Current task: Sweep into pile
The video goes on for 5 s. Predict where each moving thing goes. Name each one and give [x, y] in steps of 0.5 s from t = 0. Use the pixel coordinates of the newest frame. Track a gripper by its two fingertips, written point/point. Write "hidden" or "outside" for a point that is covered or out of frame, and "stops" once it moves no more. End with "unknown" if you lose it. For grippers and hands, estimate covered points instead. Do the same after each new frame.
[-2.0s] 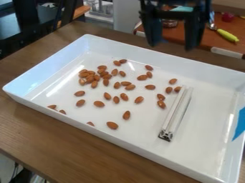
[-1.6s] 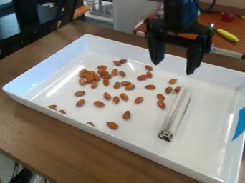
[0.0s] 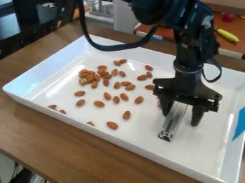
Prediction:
silver metal bar: [176, 113] [157, 106] [137, 100] [112, 89] [84, 81] [88, 75] [135, 70] [178, 84] [175, 91] [155, 85] [136, 79]
brown almonds: [114, 86] [111, 86] [109, 85] [100, 81] [88, 78] [83, 77] [83, 77] [83, 77] [82, 77] [80, 76] [78, 76]
black robot gripper: [166, 116]/[194, 125] [147, 107]/[170, 115] [129, 99]/[145, 106] [106, 88]/[119, 93] [76, 80]/[89, 85] [80, 75]/[94, 80] [127, 70]/[142, 74] [172, 85]/[188, 89] [168, 93]/[184, 98] [148, 86]/[163, 91] [129, 78]/[143, 83]

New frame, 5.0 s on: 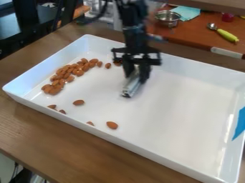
silver metal bar: [136, 79] [119, 74] [102, 69] [93, 57] [129, 86] [140, 114] [122, 110] [103, 101] [92, 93] [80, 85] [69, 76]
brown almonds: [78, 76] [75, 75] [72, 75] [69, 74] [69, 74] [69, 74] [69, 74] [68, 74] [67, 74] [66, 74] [64, 74]
black robot gripper: [129, 78]/[143, 83] [112, 73]/[126, 77] [95, 68]/[109, 71] [85, 55]/[101, 57] [120, 86]/[136, 89] [132, 114]/[146, 119] [113, 109]/[127, 114] [96, 100]/[109, 105] [84, 92]/[98, 97] [72, 84]/[86, 89] [60, 76]/[75, 81]

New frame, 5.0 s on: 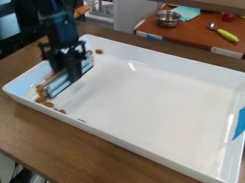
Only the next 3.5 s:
silver metal bar: [69, 76] [95, 85] [106, 98] [89, 99] [67, 91] [58, 81] [76, 72] [118, 62]
brown almonds: [64, 74] [64, 74] [64, 74] [63, 74] [61, 74] [59, 73] stops
black robot gripper: [60, 76]/[75, 81] [86, 85]/[101, 90] [98, 96]/[112, 102] [81, 98]/[95, 104] [59, 90]/[74, 95] [50, 81]/[64, 88] [68, 70]/[83, 75] [111, 60]/[127, 65]

